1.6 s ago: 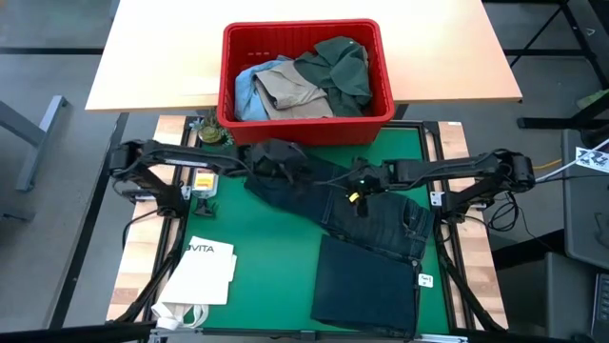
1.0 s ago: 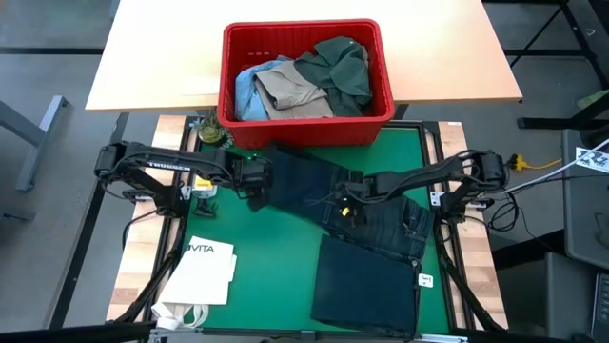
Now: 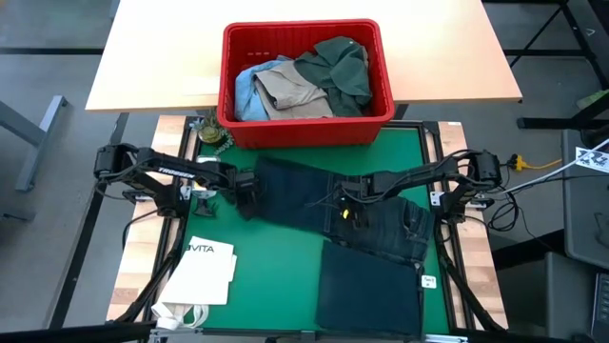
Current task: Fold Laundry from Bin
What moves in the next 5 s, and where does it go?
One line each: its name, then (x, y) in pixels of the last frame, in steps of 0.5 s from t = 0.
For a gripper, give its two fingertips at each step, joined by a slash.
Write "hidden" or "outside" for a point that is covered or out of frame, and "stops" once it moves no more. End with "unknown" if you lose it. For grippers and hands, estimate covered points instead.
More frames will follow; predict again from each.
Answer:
dark blue denim jeans: (341, 208) (340, 212) (339, 216) stops
left gripper: (247, 218)/(250, 216) (251, 210)/(257, 207) (255, 202)/(263, 197) (259, 193)/(269, 188) (257, 193)/(268, 187) (257, 193)/(268, 187) (257, 193)/(268, 187) (265, 197)/(277, 193) (271, 200)/(284, 197) stops
right gripper: (356, 231)/(365, 228) (356, 229)/(365, 226) (356, 227)/(365, 224) (356, 226)/(365, 222) (346, 215)/(355, 212) (343, 217)/(352, 213) (345, 217)/(355, 213) (350, 216)/(359, 212) (353, 215)/(363, 212) (356, 216)/(365, 212) (359, 216)/(368, 212)

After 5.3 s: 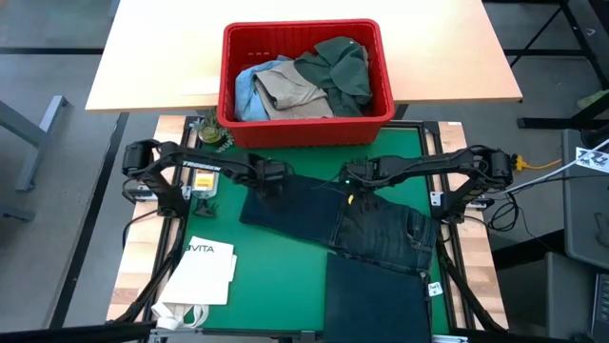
left gripper: (265, 206)/(278, 205) (264, 240)/(275, 237) (261, 244)/(272, 239) (254, 243)/(265, 237) (257, 240)/(266, 236) (256, 213)/(267, 211) (250, 204)/(262, 202) (252, 204)/(264, 202) (256, 205)/(267, 201) (249, 205)/(261, 200) (236, 207)/(247, 200)
right gripper: (362, 216)/(371, 212) (362, 228)/(371, 224) (352, 249)/(361, 245) (348, 252)/(357, 249) (352, 246)/(361, 242) (344, 234)/(354, 230) (339, 235)/(349, 231) (346, 233)/(355, 229) (353, 230)/(362, 227) (377, 229)/(386, 225) (405, 230)/(413, 225)

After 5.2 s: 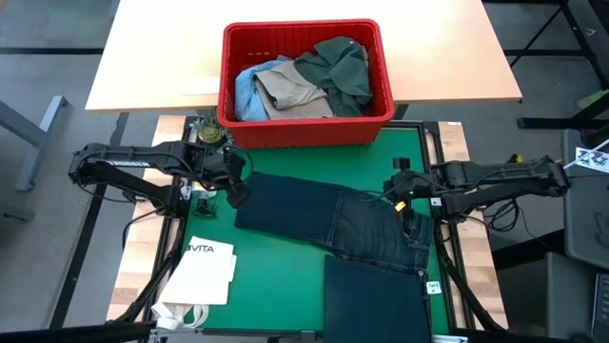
dark blue denim jeans: (336, 220) (336, 220) (336, 220) (336, 220) (336, 220) (335, 217) (332, 214) (328, 208) (322, 198) (326, 199) (340, 200)
navy trousers with white tag: (376, 300) (376, 300) (376, 300) (376, 300) (376, 300) (375, 300) (372, 299) (369, 295) (366, 282) stops
left gripper: (235, 209)/(246, 202) (240, 212)/(252, 206) (241, 211)/(253, 206) (242, 208)/(252, 202) (247, 206)/(250, 203) (246, 201)/(249, 198) (241, 192)/(243, 189) (235, 184)/(238, 181) (232, 181)/(234, 178) (245, 179)/(248, 176) (285, 184)/(286, 181)
right gripper: (407, 231)/(415, 226) (404, 232)/(413, 227) (405, 234)/(414, 229) (405, 234)/(414, 229) (405, 234)/(414, 229) (402, 234)/(411, 229) (386, 235)/(395, 230) (370, 231)/(379, 227) (359, 212)/(368, 208) (370, 207)/(379, 203) (402, 211)/(411, 206)

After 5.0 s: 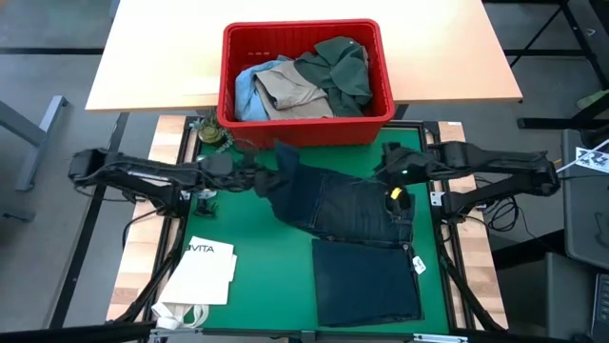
dark blue denim jeans: (340, 200) (348, 202) (357, 204) stops
left gripper: (285, 184)/(286, 181) (322, 199)/(324, 196) (360, 213)/(363, 210) (375, 226)/(378, 223) (373, 229)/(380, 224) (355, 212)/(363, 206) (339, 206)/(347, 199) (334, 212)/(343, 206) stops
right gripper: (402, 211)/(411, 206) (414, 211)/(422, 206) (425, 211)/(432, 206) (429, 211)/(437, 206) (427, 210)/(435, 205) (419, 216)/(428, 213) (405, 221)/(416, 222) (398, 223)/(408, 226) (396, 222)/(406, 227) stops

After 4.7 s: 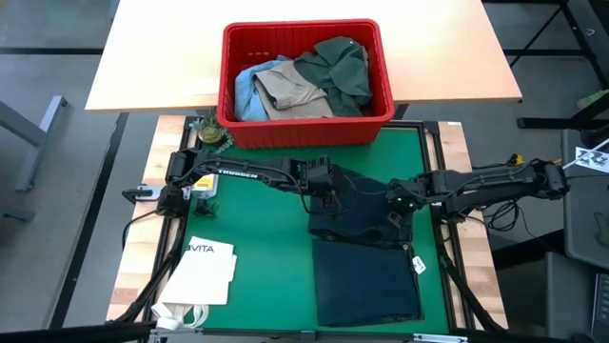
left gripper: (333, 214)/(343, 209) (333, 214)/(343, 209) (333, 214)/(343, 209) (333, 217)/(343, 212) (333, 225)/(344, 221) (332, 236)/(344, 233) (332, 247)/(344, 245) (334, 253)/(346, 251) (336, 254)/(349, 252) (347, 244)/(360, 240) (347, 216)/(360, 211)
right gripper: (392, 223)/(401, 228) (399, 224)/(404, 228) (402, 224)/(407, 227) (407, 225)/(411, 228) (415, 227)/(420, 229) (421, 229)/(425, 231) (417, 229)/(422, 231) (417, 229)/(422, 231) (418, 228)/(423, 230) (422, 224)/(430, 224) (421, 216)/(431, 216)

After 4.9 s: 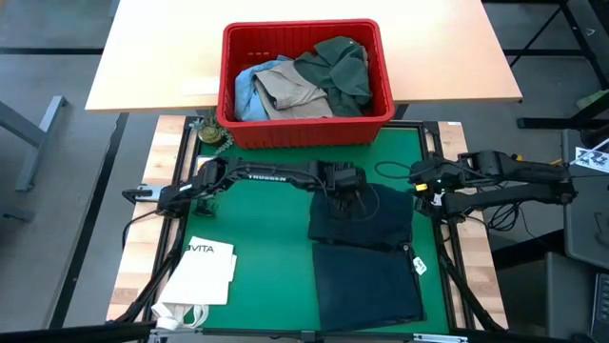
left gripper: (350, 216)/(363, 212) (335, 214)/(347, 211) (324, 214)/(336, 212) (332, 207)/(344, 204) (341, 205)/(352, 202) (344, 204)/(355, 201) (347, 189)/(359, 186) (347, 194)/(359, 191) (336, 228)/(348, 226) (330, 242)/(343, 240) (325, 252)/(338, 251)
right gripper: (424, 215)/(434, 214) (408, 221)/(417, 221) (401, 224)/(412, 224) (398, 218)/(409, 218) (394, 219)/(404, 219) (394, 220)/(404, 220) (396, 213)/(406, 213) (395, 211)/(405, 211) (392, 209)/(402, 209) (395, 238)/(405, 237) (404, 254)/(415, 252)

